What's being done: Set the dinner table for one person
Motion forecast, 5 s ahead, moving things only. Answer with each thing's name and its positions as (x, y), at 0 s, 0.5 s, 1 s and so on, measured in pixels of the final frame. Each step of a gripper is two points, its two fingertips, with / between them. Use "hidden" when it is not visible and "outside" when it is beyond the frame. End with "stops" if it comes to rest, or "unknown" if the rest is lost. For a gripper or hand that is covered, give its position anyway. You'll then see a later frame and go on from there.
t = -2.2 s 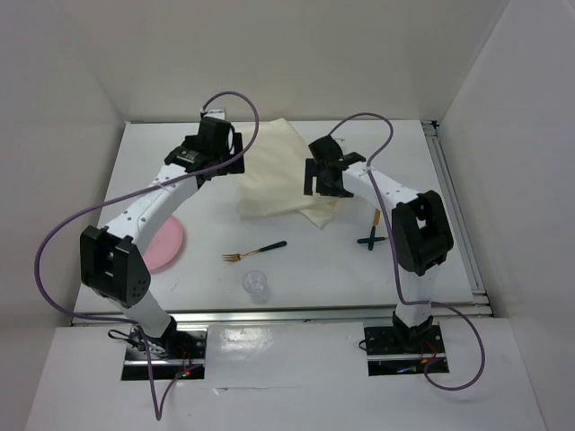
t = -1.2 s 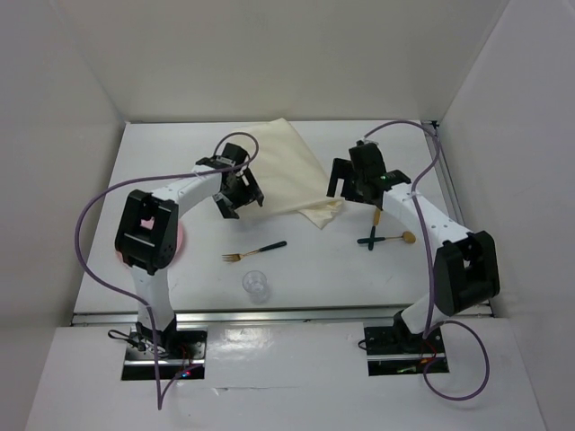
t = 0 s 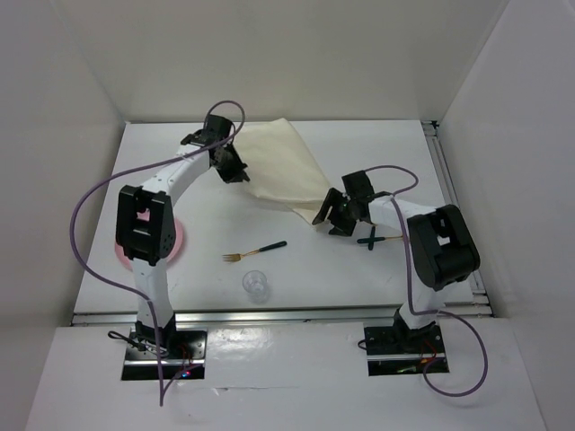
cream cloth placemat: (282, 169) (281, 170) (272, 173) (266, 170) (278, 156) (276, 159) (279, 177) (282, 186) stops
robot's left gripper: (247, 180)/(247, 180) (250, 170)/(250, 170) (229, 142)/(229, 142) (196, 115)/(196, 115) (191, 107)/(191, 107) (184, 107)/(184, 107) (202, 148)/(217, 129) (198, 159)/(201, 157) (208, 216)/(224, 209) (216, 221)/(227, 217) (221, 220)/(222, 219)
robot's right gripper: (313, 222)/(329, 232) (320, 223)/(320, 223) (342, 199)/(342, 199) (362, 170)/(362, 170) (382, 126)/(382, 126) (384, 100)/(384, 100) (336, 127)/(358, 129) (355, 158)/(361, 160) (353, 194)/(365, 198) stops

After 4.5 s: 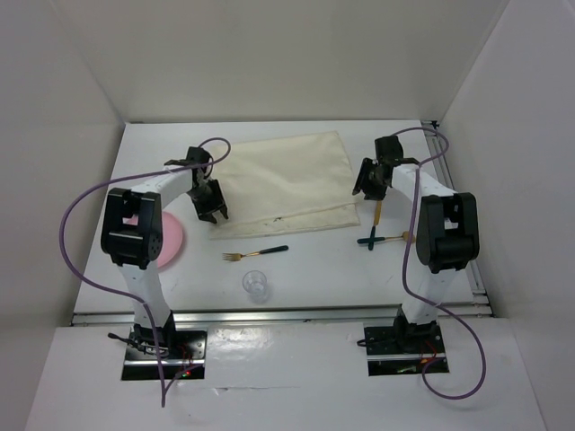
robot's left gripper: (215, 221)/(226, 216) (221, 220)/(223, 219) (220, 213)/(220, 213) (220, 201)/(220, 201) (221, 189)/(221, 189) (209, 152)/(209, 152) (208, 193)/(208, 193) (210, 221)/(210, 221) (198, 213)/(213, 207) (226, 214)/(226, 214) (228, 212)/(228, 212)
robot's right gripper: (354, 193)/(365, 197) (355, 193)/(367, 197) (360, 187)/(375, 195) (355, 194)/(366, 199) (359, 195)/(359, 195) (362, 152)/(362, 152) (359, 185)/(359, 185) (356, 222)/(356, 222) (346, 214)/(366, 221) (339, 211)/(339, 211) (339, 217)/(339, 217)

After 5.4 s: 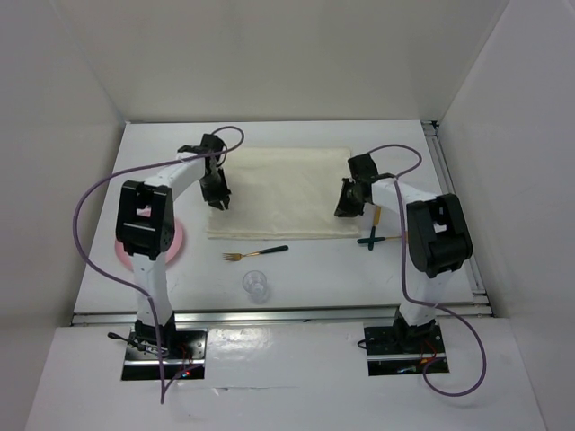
pink plate: (149, 241) (149, 241) (147, 241) (190, 201) (270, 185) (273, 190) (287, 189) stops
clear glass: (255, 284) (255, 284) (255, 284) (255, 284) (255, 284) (255, 284) (255, 284) (255, 284) (256, 282) (262, 262) (298, 176)
robot's left gripper: (222, 208)/(226, 207) (164, 203)/(186, 193) (173, 233)/(181, 229) (188, 199)/(188, 199) (296, 175)/(296, 175) (298, 181)/(298, 181) (304, 180)/(322, 179) (242, 150)/(258, 145) (186, 170)/(202, 162) (190, 173)/(204, 166) (204, 190)/(227, 182)
robot's right gripper: (336, 214)/(338, 214) (316, 191)/(334, 197) (312, 192)/(334, 198) (318, 185)/(341, 191) (353, 169)/(376, 180) (357, 183)/(380, 195) (356, 191)/(380, 202) (296, 233)/(321, 230) (259, 277)/(277, 263) (261, 265)/(262, 265) (315, 157)/(316, 157)

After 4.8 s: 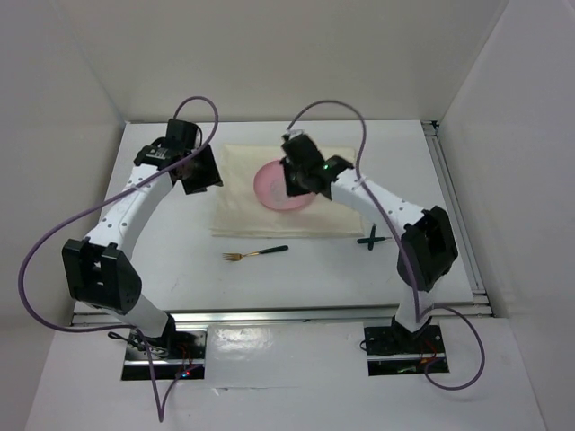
clear glass: (282, 189) (330, 151) (334, 160) (334, 161) (334, 161) (334, 161) (334, 161) (334, 161) (334, 161) hidden (334, 161)
gold spoon with dark handle: (386, 239) (386, 239) (386, 239) (385, 239) (378, 237) (371, 236) (368, 235) (366, 233) (355, 217) (330, 199) (329, 197)
robot's left gripper: (204, 189)/(221, 183) (205, 192)/(229, 184) (207, 198)/(231, 191) (208, 199)/(233, 191) (211, 200)/(235, 194) (215, 199)/(239, 193) (218, 199)/(243, 193) (217, 199)/(242, 194) (217, 197)/(242, 192) stops
robot's right gripper: (289, 191)/(290, 190) (338, 152)/(339, 152) (335, 157)/(346, 159) (357, 161)/(381, 170) (371, 241)/(388, 255) (371, 232)/(382, 243) (354, 233)/(364, 241) (354, 241)/(357, 243) (352, 214)/(356, 216) (327, 209)/(331, 209) (327, 211)/(332, 211)

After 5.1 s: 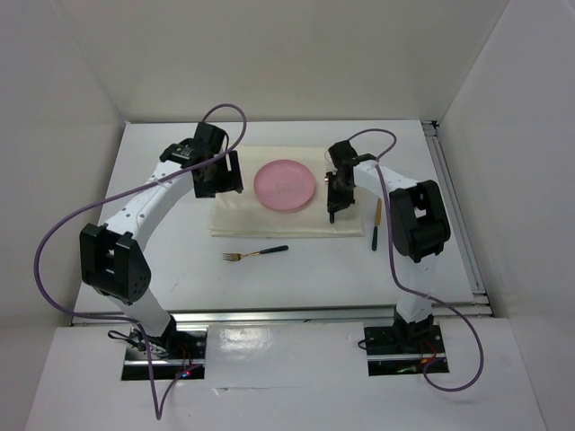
gold knife with dark handle: (376, 224) (376, 224) (376, 224) (371, 223) (371, 223) (377, 223) (339, 190) (325, 199) stops
robot's left gripper: (214, 195)/(240, 190) (215, 193)/(240, 188) (215, 193)/(240, 188) (215, 193)/(240, 188) (216, 193)/(241, 188) (216, 193)/(241, 188) (215, 193)/(240, 189) (212, 193)/(237, 189) (210, 194)/(235, 189) (186, 200)/(210, 188) (183, 202)/(208, 190)
robot's right gripper: (330, 210)/(334, 210) (332, 206)/(348, 208) (377, 232)/(389, 238) (376, 234)/(386, 239) (369, 224)/(383, 230) (370, 233)/(373, 234) (339, 191)/(342, 191) (323, 210)/(326, 210) (317, 199)/(329, 201) (262, 245)/(275, 232) (264, 259)/(273, 246)

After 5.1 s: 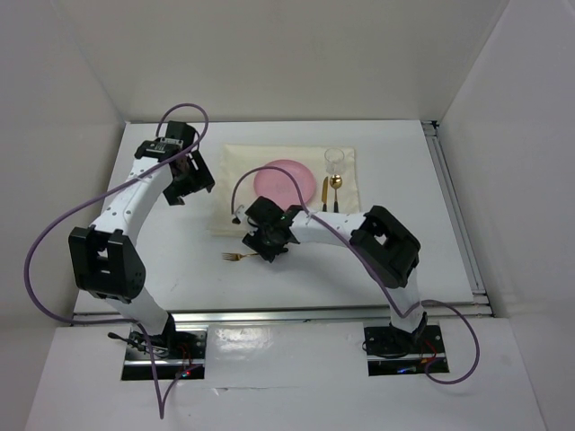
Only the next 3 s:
gold fork with dark handle: (255, 253) (254, 252) (241, 199) (239, 189) stops
robot's left gripper: (183, 202)/(208, 190) (173, 185)/(198, 172) (169, 178)/(193, 164) (171, 184)/(195, 171) (162, 185)/(188, 172) (159, 183)/(186, 170) (175, 183)/(204, 173)
robot's right gripper: (265, 258)/(272, 248) (264, 258)/(266, 255) (239, 198)/(243, 198) (237, 198)/(240, 199) (232, 198)/(243, 202) (231, 181)/(257, 185) (342, 176)/(370, 189)

